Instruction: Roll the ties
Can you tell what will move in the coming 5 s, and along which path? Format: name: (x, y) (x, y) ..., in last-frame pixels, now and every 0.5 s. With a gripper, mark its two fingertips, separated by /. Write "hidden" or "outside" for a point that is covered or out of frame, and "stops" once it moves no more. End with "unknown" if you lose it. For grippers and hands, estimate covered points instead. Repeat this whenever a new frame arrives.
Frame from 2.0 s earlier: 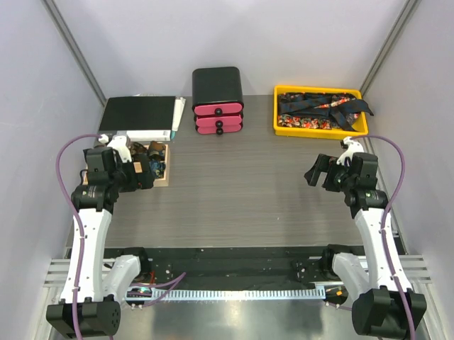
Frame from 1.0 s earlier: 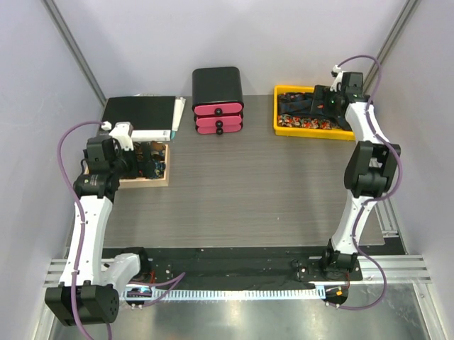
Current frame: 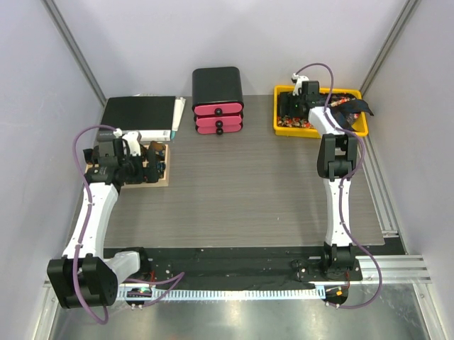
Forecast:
dark blue striped tie: (327, 107) (328, 99) (329, 90) (326, 75) (318, 79) (313, 118) (308, 157) (308, 167) (310, 165) (304, 161) (281, 94)
robot's left gripper: (134, 176)/(159, 175) (134, 179)/(159, 177) (134, 179)/(159, 177) (133, 175)/(158, 175) (138, 168)/(163, 169) (157, 169)/(178, 177) (162, 175)/(181, 183) (161, 176)/(181, 184) (160, 177)/(180, 185) (159, 176)/(180, 184) (177, 165)/(193, 182)
robot's right gripper: (279, 112)/(297, 110) (286, 110)/(288, 109) (309, 71)/(310, 71) (336, 27)/(337, 27) (328, 19)/(328, 20) (349, 159)/(350, 161) (308, 165)/(327, 155) (279, 167)/(291, 152) (272, 152)/(281, 142) (268, 143)/(268, 143) (307, 64)/(307, 64)

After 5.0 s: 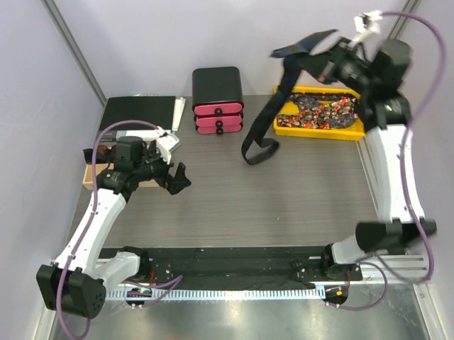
dark blue striped tie: (281, 92) (298, 163) (297, 163) (297, 163) (297, 166) (294, 174) (294, 174) (289, 178) (276, 183) (278, 184) (287, 182)
robot's left gripper: (175, 165)/(191, 182) (201, 170)/(211, 190) (243, 154)/(239, 176) (255, 160)/(250, 174) (229, 177)/(228, 178) (216, 178)/(216, 188) (240, 178)/(236, 190) (229, 185)/(229, 185) (206, 185)/(206, 186) (203, 187)/(203, 187) (196, 183)/(200, 187)
robot's right gripper: (299, 62)/(299, 62) (334, 127)/(334, 127) (334, 121)/(334, 121) (333, 122)/(333, 122) (345, 123)/(345, 123) (333, 148)/(333, 148) (334, 146)/(334, 146) (346, 145)/(346, 145) (332, 168)/(332, 168) (345, 168)/(346, 172) (359, 176)/(364, 180)

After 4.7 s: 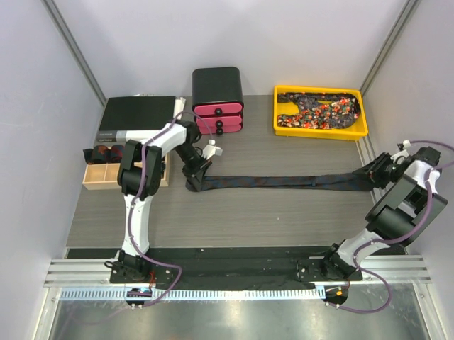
dark blue striped tie: (287, 182) (287, 182) (287, 182) (286, 181) (286, 179) (287, 178) (287, 178) (287, 178) (287, 179) (287, 188) (287, 191)
robot's left gripper: (200, 190)/(200, 190) (193, 175)/(199, 183) (203, 182)/(204, 190) (197, 179)/(197, 180) (192, 179)/(192, 181) (187, 165)/(193, 178) (193, 149)/(199, 173) (203, 163)/(199, 184) (204, 168)/(203, 176) (205, 201)/(206, 204) (194, 187)/(197, 202)
robot's right gripper: (354, 173)/(357, 177) (355, 179)/(359, 181) (358, 186)/(359, 186) (359, 184)/(359, 185) (361, 183)/(361, 183) (359, 174)/(364, 175) (323, 146)/(341, 135) (280, 175)/(287, 157) (283, 187)/(285, 175) (296, 196)/(296, 187) (279, 173)/(283, 164)

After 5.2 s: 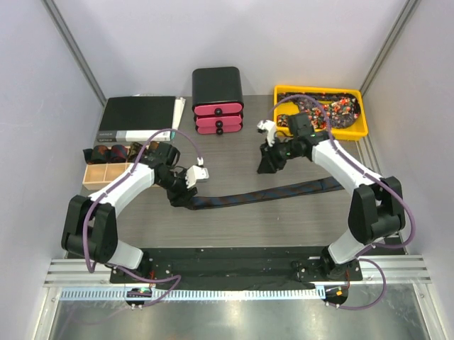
robot's left gripper: (187, 195)/(189, 206) (191, 197)/(192, 202) (187, 201)/(188, 205) (181, 188)/(184, 202) (181, 198)/(183, 215) (183, 199)/(184, 209) (199, 192)/(199, 197) (208, 199)/(209, 203) stops
robot's right gripper: (258, 171)/(261, 168) (228, 185)/(230, 184) (229, 193)/(230, 192) (223, 186)/(224, 185) (216, 198)/(217, 198) (215, 197)/(216, 198) (215, 196)/(216, 196) (220, 190)/(223, 190) (225, 187)/(231, 190) (219, 188)/(224, 192) (219, 189)/(222, 193)

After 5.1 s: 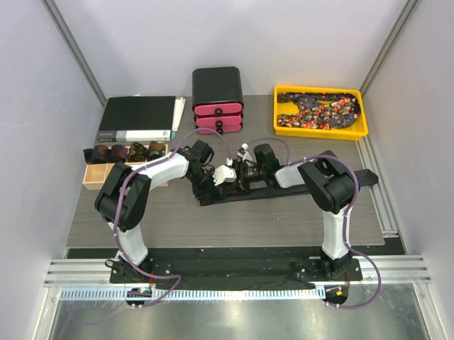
robot's left gripper: (208, 197)/(210, 202) (208, 197)/(210, 202) (203, 193)/(206, 206) (200, 196)/(202, 206) (216, 188)/(217, 194) (222, 193)/(223, 198) (222, 193)/(223, 198) (222, 193)/(223, 198) (221, 193)/(223, 198) (220, 190)/(222, 199) (218, 185)/(219, 202)
robot's right gripper: (218, 189)/(222, 192) (217, 190)/(219, 192) (225, 198)/(225, 198) (225, 197)/(225, 197) (224, 197)/(224, 197) (225, 195)/(225, 195) (230, 186)/(232, 187) (227, 190)/(229, 191) (227, 192)/(230, 194) (228, 194)/(228, 194) (229, 195)/(229, 195)

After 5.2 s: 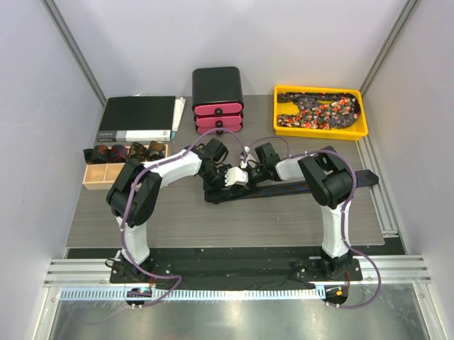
robot's left gripper: (218, 187)/(218, 203) (217, 191)/(217, 194) (215, 187)/(215, 198) (208, 186)/(209, 199) (213, 183)/(215, 197) (216, 188)/(217, 194) (209, 183)/(212, 195) (208, 184)/(211, 198) (217, 184)/(218, 191) (228, 187)/(229, 194) (227, 188)/(227, 194)

